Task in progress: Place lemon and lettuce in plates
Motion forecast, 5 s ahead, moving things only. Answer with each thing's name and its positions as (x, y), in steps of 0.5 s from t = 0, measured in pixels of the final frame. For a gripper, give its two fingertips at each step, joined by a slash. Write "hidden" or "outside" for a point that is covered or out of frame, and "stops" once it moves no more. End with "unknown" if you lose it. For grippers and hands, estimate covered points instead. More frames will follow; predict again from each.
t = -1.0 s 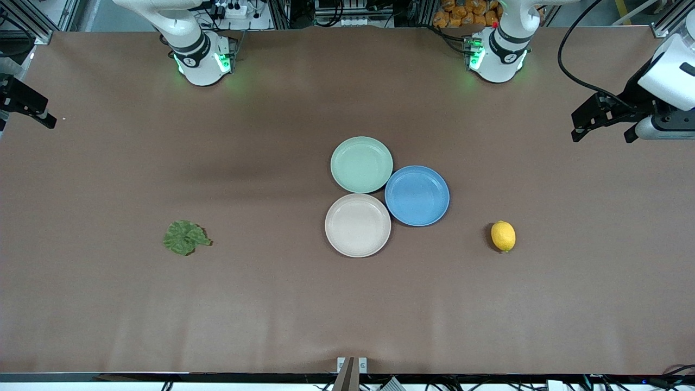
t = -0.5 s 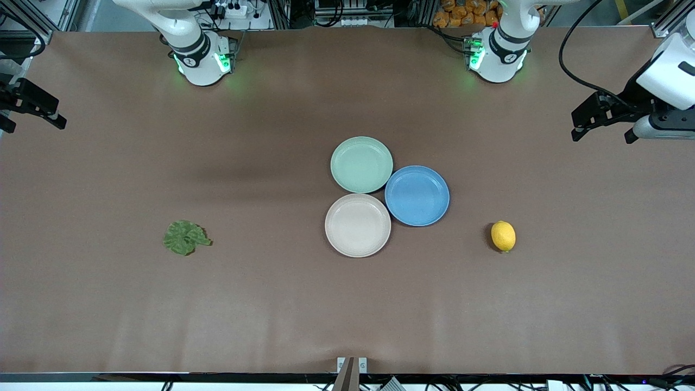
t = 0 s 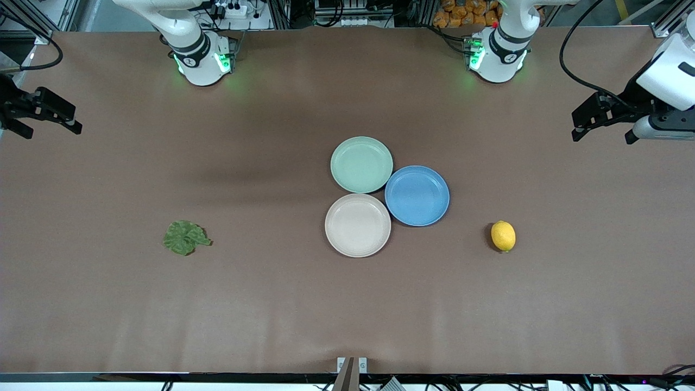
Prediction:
green lettuce leaf: (187, 237) (187, 237) (187, 237) (187, 237) (187, 237) (187, 237) (187, 237) (187, 237) (189, 230) (222, 210) (287, 186)
robot's left gripper: (575, 139)/(624, 141) (570, 146)/(617, 147) (542, 180)/(583, 182) (520, 201)/(556, 203) (506, 215)/(539, 217) (502, 221)/(534, 224) (496, 225)/(526, 228) (491, 228)/(520, 231) (492, 235)/(515, 237) (494, 238)/(515, 240) (492, 247)/(514, 247)
robot's right gripper: (34, 134)/(79, 130) (35, 134)/(80, 130) (46, 135)/(91, 131) (119, 186)/(155, 180) (159, 223)/(190, 218) (169, 240)/(197, 237) (177, 241)/(199, 239) (186, 240)/(192, 240) (188, 233)/(190, 233) (222, 204)/(224, 204) (285, 184)/(287, 184)

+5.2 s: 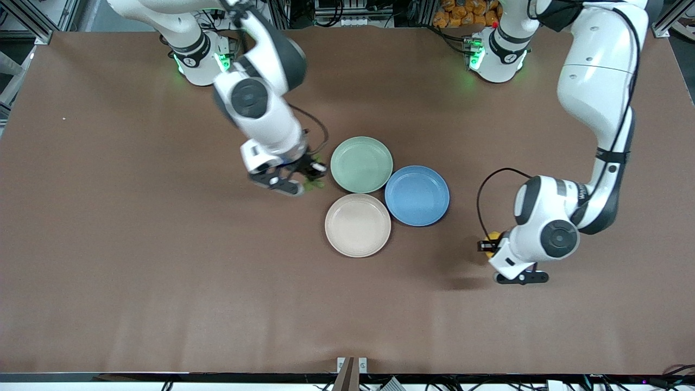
green lettuce leaf: (311, 179) (354, 168) (362, 164) stops
yellow lemon: (496, 245) (461, 242) (427, 234) (396, 226) hidden (361, 223) stops
robot's left gripper: (485, 248)/(506, 247) (450, 247)/(471, 243) (422, 243)/(442, 236) (382, 232)/(402, 225) (352, 222)/(371, 216) (347, 225)/(374, 216) (391, 252)/(418, 238) (456, 259)/(487, 244) (497, 244)/(530, 232) (554, 188)/(593, 179) (588, 139)/(634, 134)
robot's right gripper: (310, 177)/(311, 177) (355, 169)/(357, 169) (346, 148)/(362, 155) (303, 139)/(335, 147) (213, 158)/(253, 162) (124, 162)/(168, 161) (65, 154)/(109, 150) (46, 151)/(88, 145) (35, 149)/(79, 142) (38, 151)/(86, 143) (35, 147)/(84, 139)

